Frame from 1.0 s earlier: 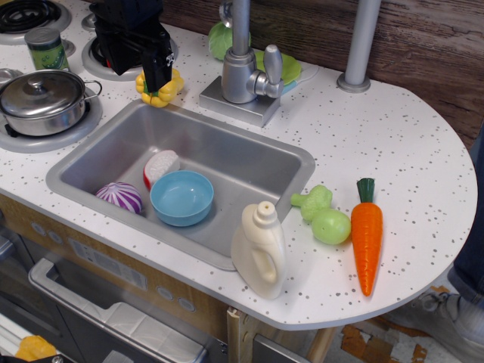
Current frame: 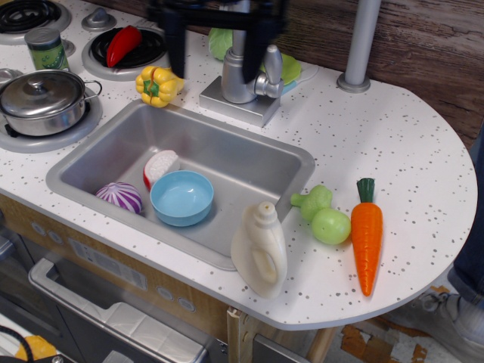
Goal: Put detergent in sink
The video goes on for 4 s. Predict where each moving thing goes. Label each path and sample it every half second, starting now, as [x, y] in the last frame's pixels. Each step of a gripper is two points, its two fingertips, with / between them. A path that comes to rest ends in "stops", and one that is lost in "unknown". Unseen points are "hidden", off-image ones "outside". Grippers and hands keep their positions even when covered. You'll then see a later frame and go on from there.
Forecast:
cream detergent bottle: [259, 252] [259, 252] [259, 252] [258, 251] [257, 251] [249, 232] [238, 201] [229, 180] [234, 202]
black robot gripper: [178, 77]/[249, 82] [236, 154]/[304, 145] [244, 216]/[309, 200] [244, 224]/[296, 211] [244, 232]/[283, 222] [236, 216]/[269, 209] [224, 184]/[253, 180] [212, 161]/[240, 159] [201, 175]/[240, 169]

